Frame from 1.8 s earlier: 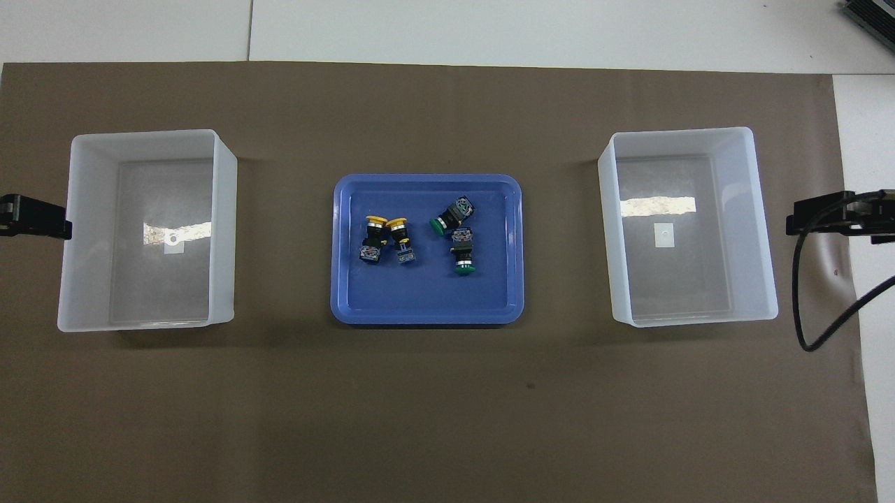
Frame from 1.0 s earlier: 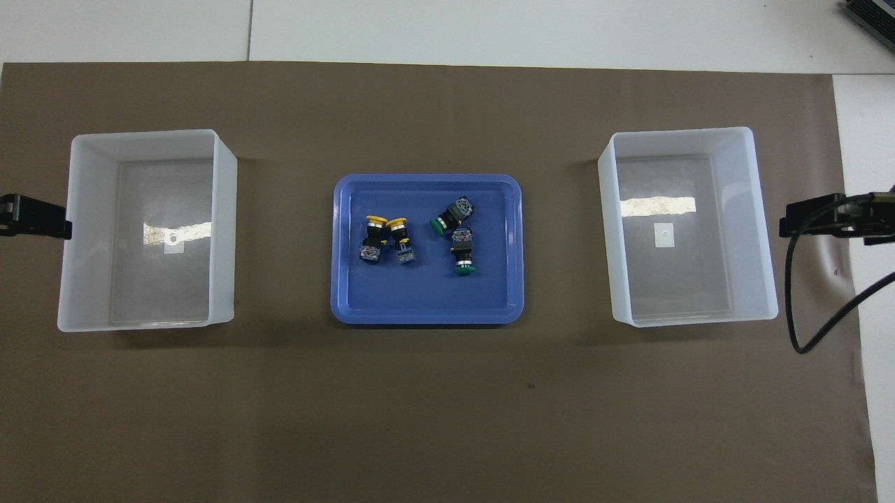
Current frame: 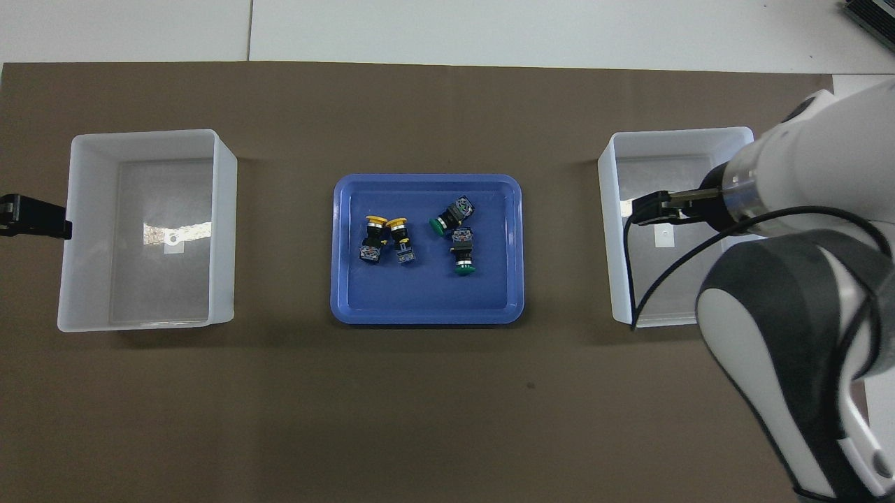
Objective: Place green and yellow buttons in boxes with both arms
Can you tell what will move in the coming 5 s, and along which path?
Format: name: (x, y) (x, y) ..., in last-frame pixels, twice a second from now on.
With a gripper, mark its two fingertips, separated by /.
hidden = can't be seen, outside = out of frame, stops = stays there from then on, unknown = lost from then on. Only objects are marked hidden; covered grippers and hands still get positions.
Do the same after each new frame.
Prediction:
green button: (463, 251) (463, 251) hidden hidden hidden (580, 192) (682, 189) (697, 210) (686, 220) (685, 221) hidden
robot's left gripper: (61, 229)/outside (61, 229)/outside (61, 229)/outside (61, 229)/outside (61, 229)/outside (88, 218)/(10, 220) (244, 218)/(180, 205) (354, 234)/(303, 215) (390, 255)/(345, 234) (388, 253)/(357, 240) (380, 253)/(361, 244)
robot's right gripper: (713, 214)/(643, 217) (543, 218)/(487, 215) (484, 240)/(435, 243) (484, 251)/(446, 254) (484, 238)/(462, 238) (592, 195)/(568, 194) (696, 195)/(673, 200) (708, 214)/(687, 219) (713, 209)/(676, 219) (710, 184)/(656, 194) (615, 198)/(560, 194)

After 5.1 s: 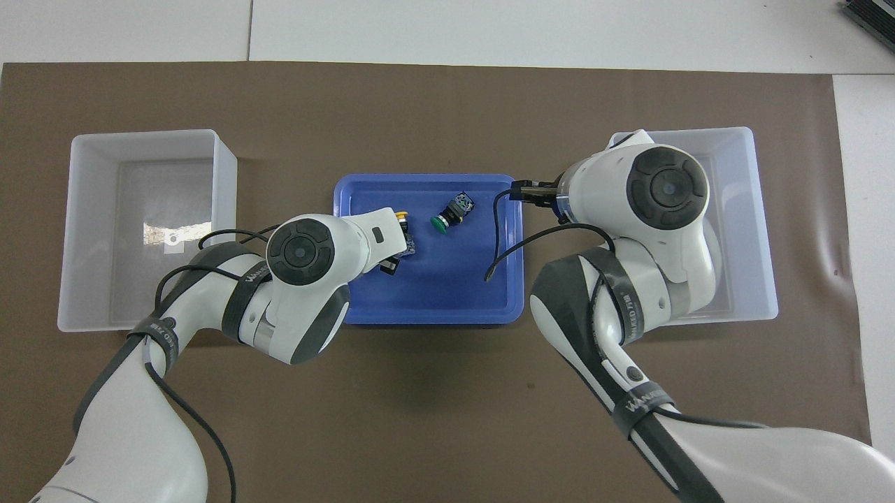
yellow button: hidden (232, 184) (153, 166) (136, 168) (163, 174) (171, 177) (171, 177) hidden (171, 177) stops
yellow button: (403, 235) (402, 235) (401, 235) (401, 235) (401, 235) (401, 235) (401, 235) (401, 235) (401, 235) (395, 223) (388, 209)
green button: (453, 212) (453, 212) (453, 212) (455, 211) (480, 198) (611, 182) (674, 218) (656, 247) stops
robot's left gripper: (378, 252)/(358, 243) (286, 214)/(262, 209) (158, 175)/(132, 172) (137, 178)/(112, 175) (173, 186)/(150, 182) (179, 183)/(142, 174) (160, 176)/(104, 162) (257, 181)/(202, 171) (386, 228)/(335, 225) (411, 238)/(378, 239) (392, 215)/(369, 217)
robot's right gripper: (582, 201)/(528, 194) (505, 204)/(459, 186) (486, 212)/(442, 192) (481, 223)/(445, 208) (490, 201)/(471, 192) (634, 183)/(610, 183) (684, 219)/(663, 222) (682, 238)/(644, 244) (721, 196)/(665, 197) (841, 199)/(768, 192) (886, 226)/(807, 216)

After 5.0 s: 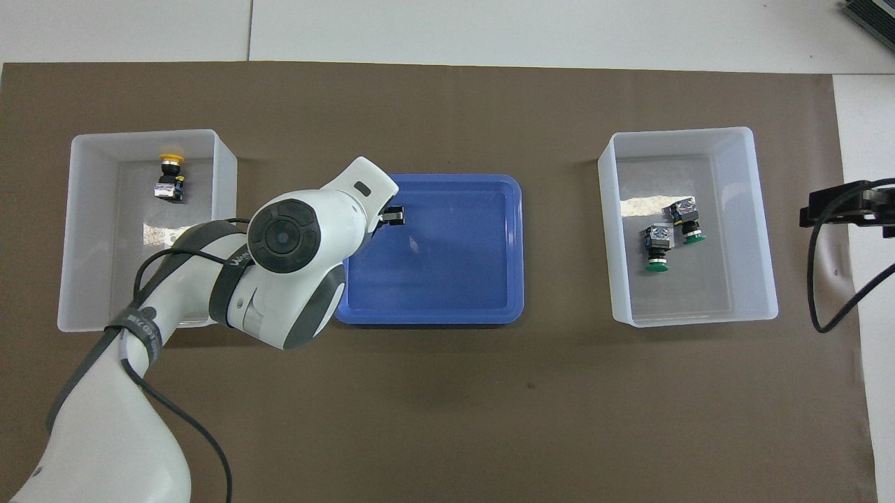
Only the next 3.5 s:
yellow button: (387, 208) (253, 173) (141, 165) (165, 173) (193, 182) stops
robot's left gripper: (386, 212)/(362, 214) (262, 177)/(237, 182) (137, 169)/(110, 173) (169, 180)/(145, 182) (203, 183)/(160, 185) (168, 192)/(111, 195) (128, 219)/(59, 222) (92, 206)/(15, 209)

